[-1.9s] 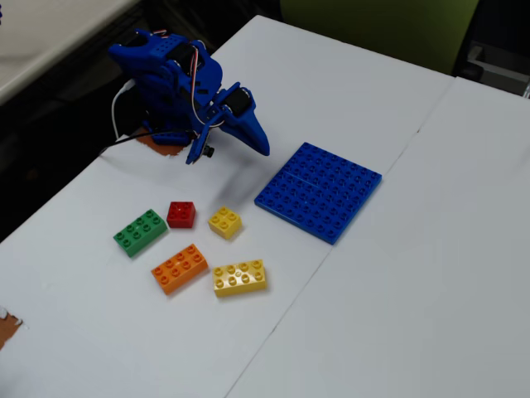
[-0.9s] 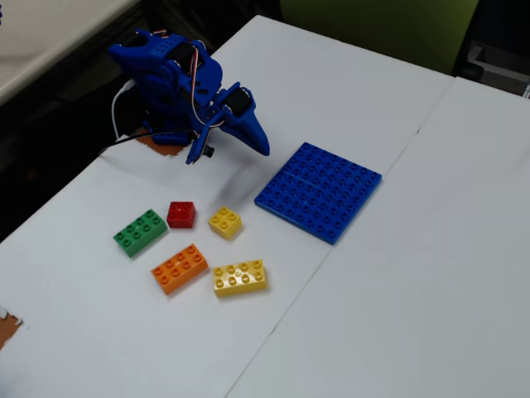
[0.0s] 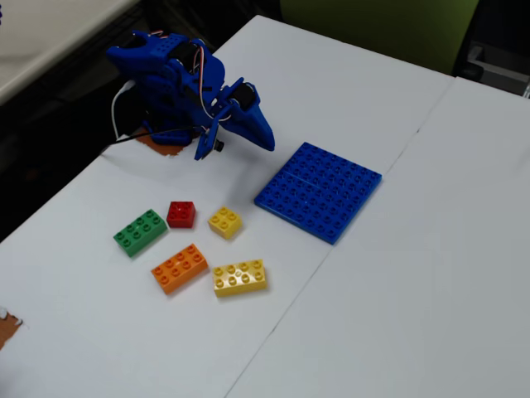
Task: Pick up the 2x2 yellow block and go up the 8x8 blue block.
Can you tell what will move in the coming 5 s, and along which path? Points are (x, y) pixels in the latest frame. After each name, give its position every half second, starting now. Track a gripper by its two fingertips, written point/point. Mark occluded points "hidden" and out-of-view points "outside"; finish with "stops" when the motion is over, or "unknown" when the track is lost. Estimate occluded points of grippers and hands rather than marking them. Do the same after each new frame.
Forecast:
yellow 2x2 block: (224, 222) (224, 222) (224, 222) (224, 222) (224, 222) (224, 222) (224, 222) (224, 225) (218, 205) (223, 144) (274, 75)
blue gripper: (272, 151)/(274, 148) (275, 149)/(277, 144) (246, 146)/(257, 135) (223, 168)/(240, 152) (211, 211)/(232, 191) (214, 232)/(234, 211) (210, 231)/(232, 214) (212, 235)/(231, 217) (207, 215)/(224, 197) (211, 155)/(228, 136) (263, 87)/(276, 64)

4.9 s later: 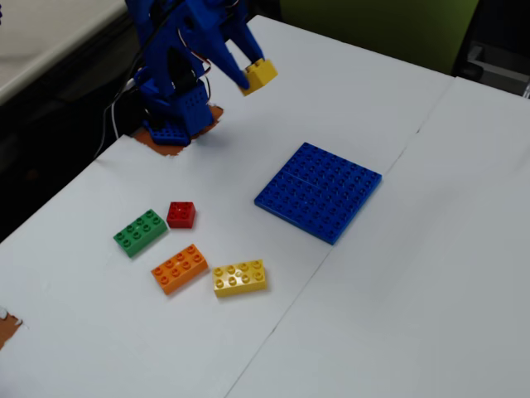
yellow 2x2 block: (258, 76) (336, 71) (329, 106) (320, 131) (314, 150) stops
blue gripper: (247, 88)/(261, 66) (326, 85)/(339, 59) (320, 118)/(330, 94) (310, 141)/(324, 119) (302, 160)/(319, 140) stops

